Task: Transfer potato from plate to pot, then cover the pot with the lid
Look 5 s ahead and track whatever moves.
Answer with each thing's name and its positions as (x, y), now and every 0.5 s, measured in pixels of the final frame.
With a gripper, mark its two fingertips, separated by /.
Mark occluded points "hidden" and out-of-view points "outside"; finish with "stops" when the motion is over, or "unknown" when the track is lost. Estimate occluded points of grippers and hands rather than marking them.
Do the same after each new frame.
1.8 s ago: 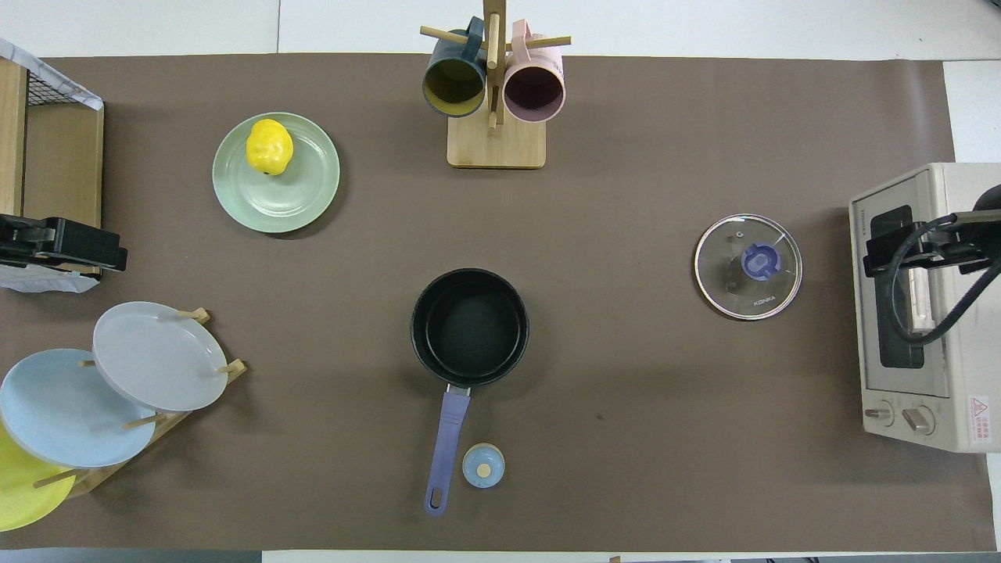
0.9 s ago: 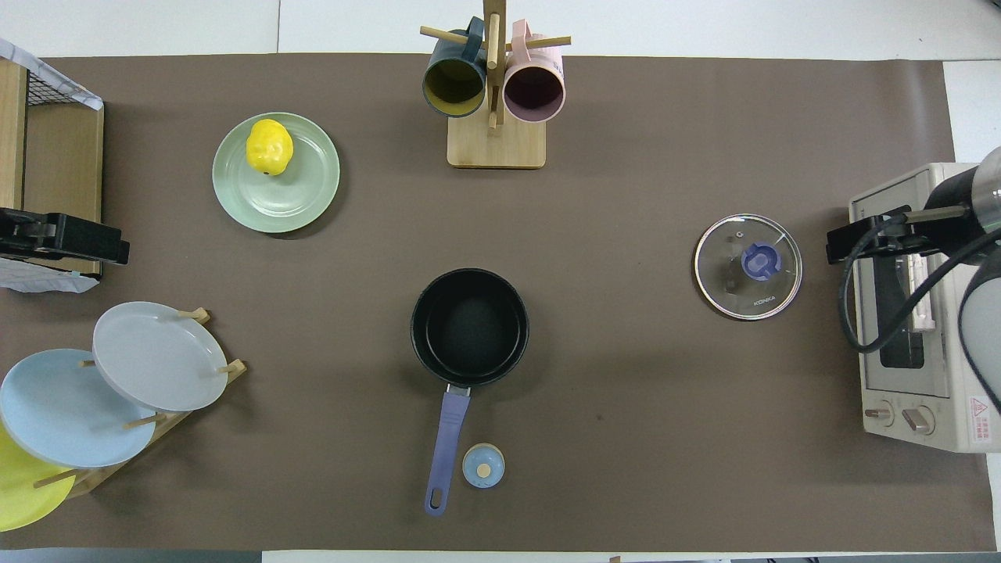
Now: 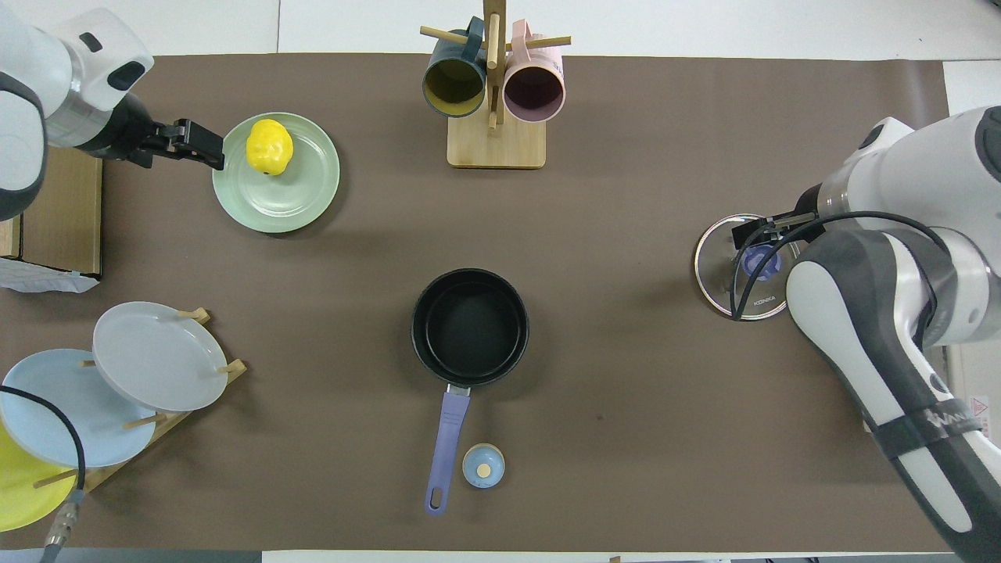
yellow potato: (269, 147) (269, 147) (269, 147) (269, 147) (262, 144) (252, 147) (347, 229) (432, 301) (461, 329) (466, 331) hidden
glass lid with blue knob: (748, 267) (748, 267) (748, 267) (752, 264) (758, 248) (743, 239) (717, 242) (709, 244) stops
robot's left gripper: (229, 146)/(165, 144) (262, 138)/(205, 137) (278, 134)/(224, 133) (281, 137)/(226, 130) (282, 143)/(246, 139) (256, 117)/(213, 119) (412, 247)/(364, 249) (473, 304)/(434, 304) (485, 318)/(446, 317) stops
robot's right gripper: (794, 231)/(734, 244) (786, 254)/(731, 265) (783, 260)/(730, 272) (771, 265)/(737, 273) (786, 243)/(760, 250) (756, 236)/(726, 245) (732, 242)/(702, 250) stops

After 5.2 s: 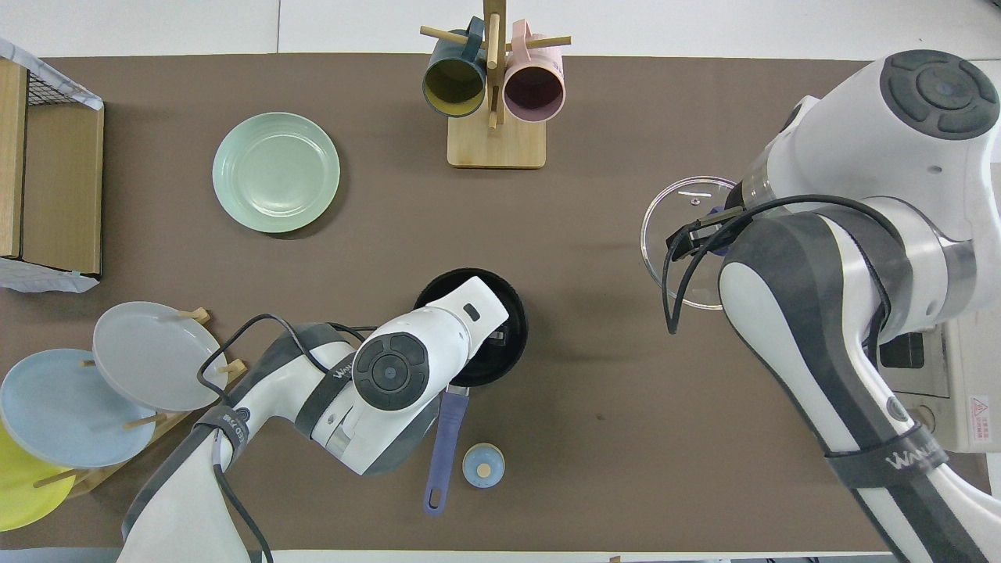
glass lid with blue knob: (709, 242) (700, 242) (656, 242) hidden hidden hidden hidden hidden hidden hidden (468, 328)
robot's left gripper: (493, 317)/(444, 311) (434, 272)/(369, 268) (210, 195)/(130, 190) (142, 235)/(58, 228) (146, 259)/(62, 252) (151, 266)/(66, 259) (150, 253)/(65, 247) (150, 251)/(64, 245) (149, 249)/(63, 246) (145, 248)/(59, 248) (139, 247)/(53, 248)
robot's right gripper: (725, 242)/(695, 250) (719, 241)/(689, 249) (557, 283)/(525, 285) (489, 320)/(459, 319) (485, 329)/(457, 328) (486, 331)/(458, 330) (481, 333)/(453, 332) (481, 333)/(454, 332) (484, 331)/(456, 331) (498, 331)/(442, 331) (564, 276)/(495, 274)

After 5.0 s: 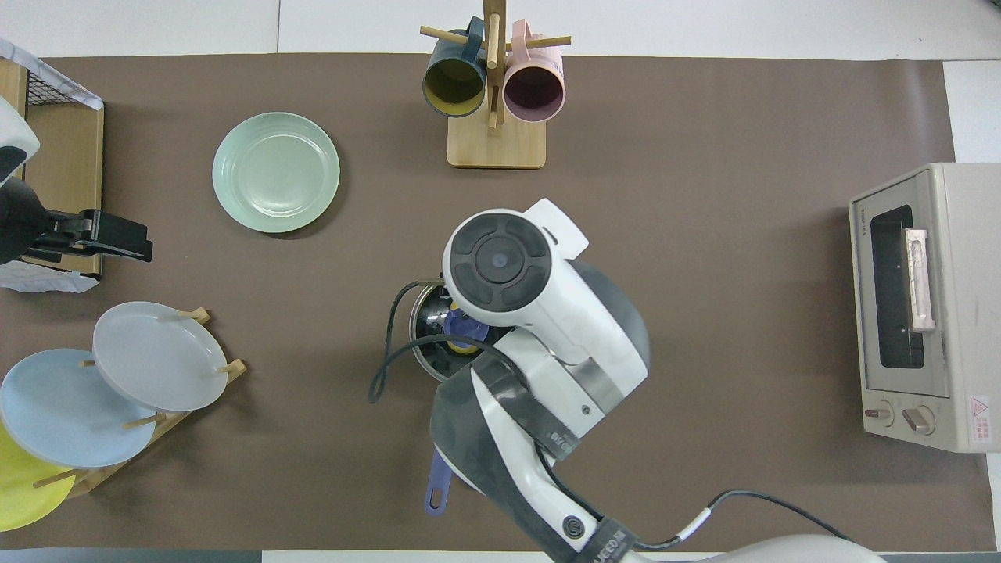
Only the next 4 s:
robot's right gripper: (570, 273)/(500, 272) (695, 246)/(613, 252) (826, 247)/(738, 254) (899, 260)/(811, 261) (907, 258)/(819, 258) (926, 256)/(837, 256) (945, 252)/(855, 251) stops

